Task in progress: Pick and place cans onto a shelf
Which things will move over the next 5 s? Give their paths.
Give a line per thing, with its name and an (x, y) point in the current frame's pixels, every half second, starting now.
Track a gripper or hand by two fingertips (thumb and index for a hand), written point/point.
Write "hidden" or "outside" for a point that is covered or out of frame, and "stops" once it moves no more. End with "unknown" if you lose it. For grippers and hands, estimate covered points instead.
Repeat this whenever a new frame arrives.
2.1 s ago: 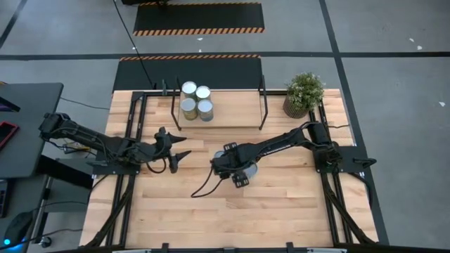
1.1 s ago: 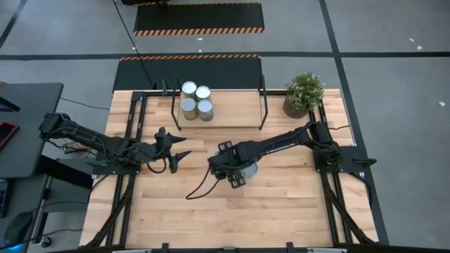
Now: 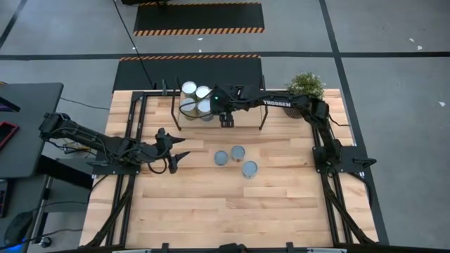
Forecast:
short tin can: hidden hidden (221, 112) hidden (223, 110) (221, 107) (221, 107) (219, 105) stops
operator's hand: outside outside outside outside (257, 252)/(260, 241) (255, 252)/(257, 235) (253, 252)/(256, 236) (255, 252)/(257, 236) (256, 252)/(258, 233) (257, 252)/(259, 231) outside
robot's right gripper: (220, 116)/(220, 102) (218, 115)/(217, 102) (224, 119)/(224, 106) (226, 120)/(226, 104) (233, 114)/(235, 98) (230, 109)/(233, 93) (222, 108)/(226, 93) (228, 108)/(232, 92) (225, 100)/(230, 86) (224, 104)/(230, 90) (230, 122)/(233, 107)

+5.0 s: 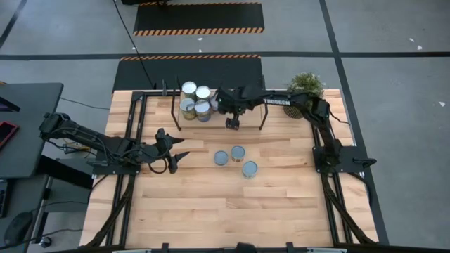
robot's right gripper: (230, 122)/(233, 107) (226, 155)/(224, 138) (233, 162)/(230, 146) (231, 155)/(229, 138) (230, 150)/(230, 133) (234, 157)/(229, 141) (242, 158)/(236, 143) (246, 156)/(237, 143) (240, 156)/(236, 144) (223, 132)/(226, 118) (233, 117)/(241, 107)

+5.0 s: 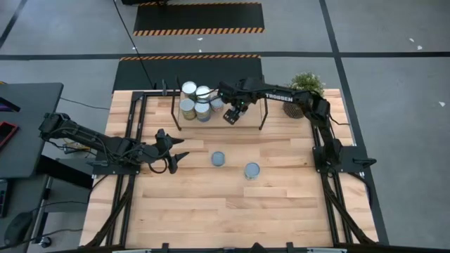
short can with orange label: hidden hidden hidden (237, 113) hidden hidden hidden hidden hidden (224, 115) (221, 115)
robot's right gripper: (233, 117)/(241, 107) (234, 119)/(242, 109) (230, 118)/(239, 107) (235, 119)/(238, 104) (249, 119)/(242, 106) (244, 120)/(236, 108) (239, 124)/(234, 110) (230, 122)/(231, 108) (234, 121)/(236, 106) (236, 114)/(239, 100) (228, 117)/(231, 103)

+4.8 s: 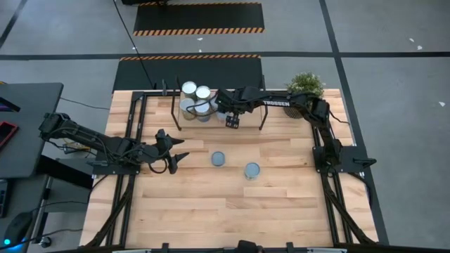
robot's right gripper: (231, 118)/(234, 104) (225, 115)/(228, 101) (229, 120)/(232, 105) (231, 150)/(231, 134) (236, 172)/(237, 156) (243, 175)/(246, 160) (251, 178)/(255, 163) (249, 172)/(252, 160) (237, 153)/(236, 140) (232, 128)/(231, 115) (233, 127)/(231, 115)

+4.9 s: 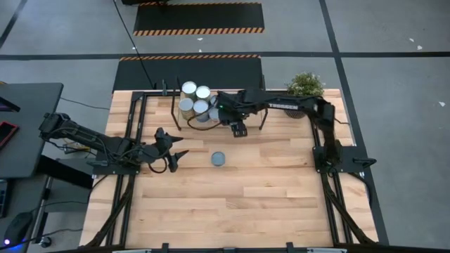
short can with pale label: hidden hidden hidden hidden hidden (241, 114) (236, 112) (232, 110) (231, 109) (230, 112) (229, 115)
operator's hand: outside outside outside outside outside outside (261, 252)/(263, 239) (265, 252)/(266, 232) (269, 250)/(267, 220) (266, 251)/(265, 223) (263, 251)/(264, 226)
robot's right gripper: (233, 128)/(231, 115) (235, 122)/(233, 110) (238, 121)/(236, 109) (241, 122)/(240, 108) (246, 122)/(243, 106) (251, 115)/(248, 99) (240, 109)/(236, 94) (245, 102)/(243, 87) (236, 96)/(238, 81) (232, 103)/(232, 88) (228, 105)/(228, 90)

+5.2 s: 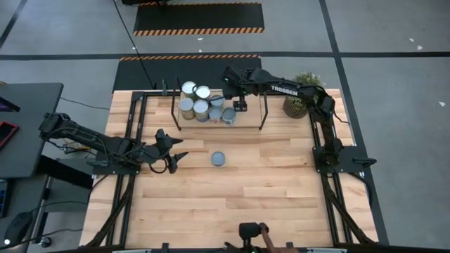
short can with blue-grey lid: (218, 159) (218, 159) (218, 159) (218, 159) (218, 159) (218, 159) hidden hidden (219, 158) (220, 153) (221, 148)
robot's right gripper: (235, 102)/(235, 86) (242, 116)/(244, 101) (237, 122)/(239, 106) (236, 118)/(239, 102) (242, 118)/(245, 102) (229, 149)/(231, 132) (213, 167)/(212, 150) (213, 167)/(213, 150) (213, 169)/(214, 152) (213, 167)/(213, 153) (215, 149)/(217, 134)

